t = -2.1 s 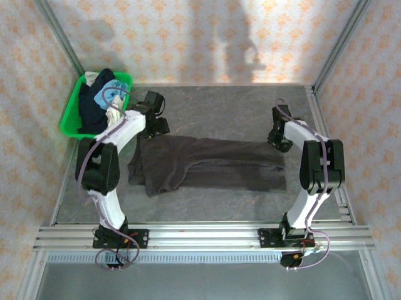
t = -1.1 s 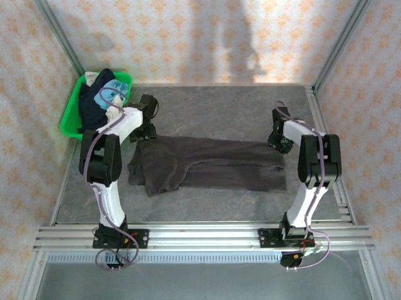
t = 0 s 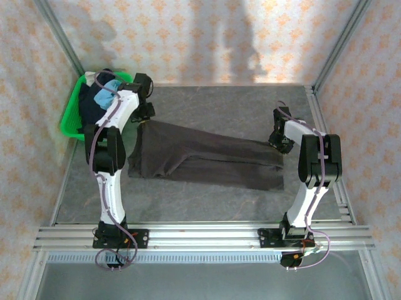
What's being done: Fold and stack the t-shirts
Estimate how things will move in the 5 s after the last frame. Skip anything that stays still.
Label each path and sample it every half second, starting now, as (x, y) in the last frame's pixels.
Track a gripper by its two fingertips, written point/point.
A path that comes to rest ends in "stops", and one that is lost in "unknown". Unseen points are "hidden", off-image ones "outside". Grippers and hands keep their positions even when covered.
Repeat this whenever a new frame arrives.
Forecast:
dark grey t-shirt: (200, 157) (200, 157) (201, 157) (201, 157) (202, 157) (203, 158) (204, 157) (205, 156) (207, 155) (219, 154) (218, 156)
robot's left gripper: (143, 120)/(144, 120) (136, 124)/(150, 121) (145, 149)/(159, 147) (140, 149)/(155, 146) (156, 151)/(173, 149) (158, 176)/(175, 175) (168, 172)/(184, 174) (163, 162)/(183, 162) (157, 149)/(173, 146) (177, 115)/(192, 112) (173, 114)/(192, 109)
robot's right gripper: (277, 148)/(282, 150) (280, 145)/(285, 149) (272, 146)/(277, 150) (280, 144)/(287, 149) (257, 145)/(265, 149) (270, 142)/(278, 148) (267, 144)/(275, 150) (257, 142)/(267, 148) (255, 148)/(266, 152) (251, 167)/(263, 171) (243, 160)/(257, 164)

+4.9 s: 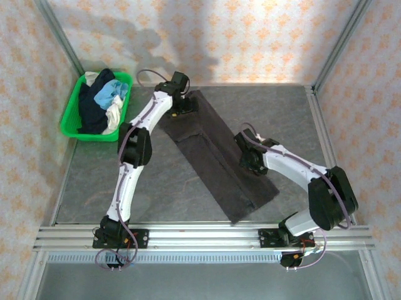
dark grey t-shirt: (218, 156) (218, 156) (207, 159) (204, 159) stops
robot's left gripper: (176, 114)/(195, 110) (181, 118)/(199, 113) (197, 106)/(213, 99) (183, 88)/(202, 83) (197, 115)/(213, 110) (213, 107)/(226, 100) (203, 108)/(220, 102) (160, 149)/(181, 146) (166, 210)/(183, 208) (174, 214)/(191, 214) (175, 215)/(184, 216)
robot's right gripper: (247, 163)/(261, 167) (238, 163)/(250, 166) (216, 173)/(230, 177) (207, 166)/(224, 172) (228, 172)/(244, 177) (224, 187)/(240, 193) (227, 190)/(243, 196) (230, 196)/(246, 200) (231, 207)/(245, 210) (232, 211)/(237, 213) (232, 210)/(245, 214)

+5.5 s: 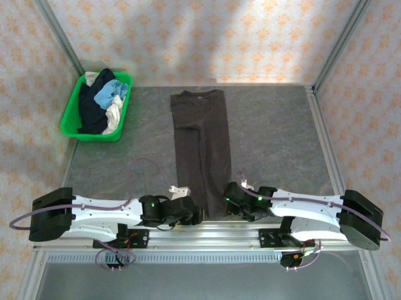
dark grey t-shirt: (203, 157) (203, 156) (202, 147) (201, 134) (201, 132) (201, 130) stops
robot's left gripper: (183, 215)/(200, 215) (196, 217)/(199, 217) (186, 199)/(186, 199) (179, 153)/(179, 153) (179, 136)/(179, 136) (181, 131)/(181, 131) (180, 128)/(181, 127) (171, 122)/(176, 120) (170, 123)/(177, 122) (177, 131)/(182, 131) (183, 125)/(184, 124)
robot's right gripper: (230, 210)/(236, 212) (231, 210)/(234, 211) (225, 191)/(226, 192) (225, 152)/(226, 152) (218, 136)/(219, 136) (217, 128)/(218, 129) (217, 124)/(221, 126) (220, 121)/(226, 123) (210, 124)/(214, 125) (209, 113)/(213, 114) (216, 123)/(219, 123)

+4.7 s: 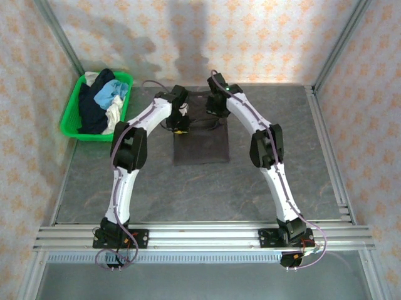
robot's left gripper: (182, 131)/(185, 131) (183, 118)/(183, 118) (174, 118)/(176, 117) (174, 125)/(184, 128) (178, 124)/(178, 124) (175, 119)/(175, 119) (174, 120)/(177, 119) (163, 126)/(170, 125) (176, 128)/(181, 128) (176, 122)/(182, 121) (165, 124)/(176, 123)
robot's right gripper: (211, 112)/(214, 113) (213, 127)/(215, 127) (209, 124)/(209, 124) (207, 116)/(208, 116) (218, 120)/(224, 121) (207, 126)/(212, 127) (205, 121)/(209, 121) (204, 115)/(208, 116) (217, 114)/(220, 116) (210, 121)/(214, 123) (222, 132)/(224, 132)

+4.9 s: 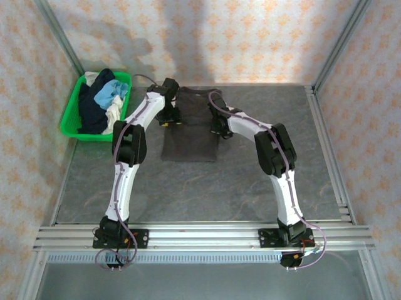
dark grey t-shirt: (194, 125) (193, 125) (193, 126) (193, 126) (193, 126) (194, 129) (193, 138) (197, 137) (198, 136) stops
robot's left gripper: (167, 124)/(177, 123) (152, 147)/(167, 145) (160, 160)/(174, 156) (160, 159)/(168, 156) (169, 156)/(169, 156) (167, 157)/(167, 157) (161, 161)/(161, 161) (164, 134)/(164, 134) (164, 118)/(164, 118) (163, 118)/(166, 116) (161, 116)/(170, 113)
robot's right gripper: (220, 130)/(221, 130) (213, 152)/(223, 155) (208, 155)/(217, 159) (211, 157)/(214, 158) (213, 156)/(213, 156) (217, 157)/(217, 157) (220, 159)/(220, 159) (224, 128)/(224, 128) (220, 111)/(220, 111) (214, 110)/(216, 111) (209, 109)/(220, 112)

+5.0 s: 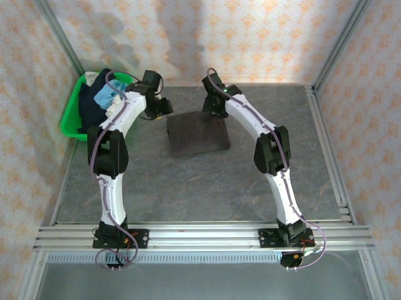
dark grey t-shirt: (198, 133) (198, 134) (198, 134) (199, 134) (200, 134) (217, 130) (243, 120) (276, 109) (284, 106) stops
robot's left gripper: (161, 115)/(169, 113) (167, 133)/(174, 131) (166, 129)/(173, 128) (192, 122)/(198, 121) (189, 122)/(198, 119) (144, 108)/(164, 100) (129, 128)/(150, 119) (126, 127)/(148, 118) (122, 129)/(144, 120) (114, 137)/(136, 127) (116, 148)/(139, 144)
robot's right gripper: (209, 109)/(221, 112) (211, 109)/(218, 112) (212, 115)/(222, 118) (221, 142)/(224, 143) (224, 143)/(232, 145) (194, 140)/(207, 141) (239, 128)/(252, 129) (273, 116)/(286, 118) (279, 112)/(293, 115) (280, 104)/(299, 110) (273, 145)/(294, 152)

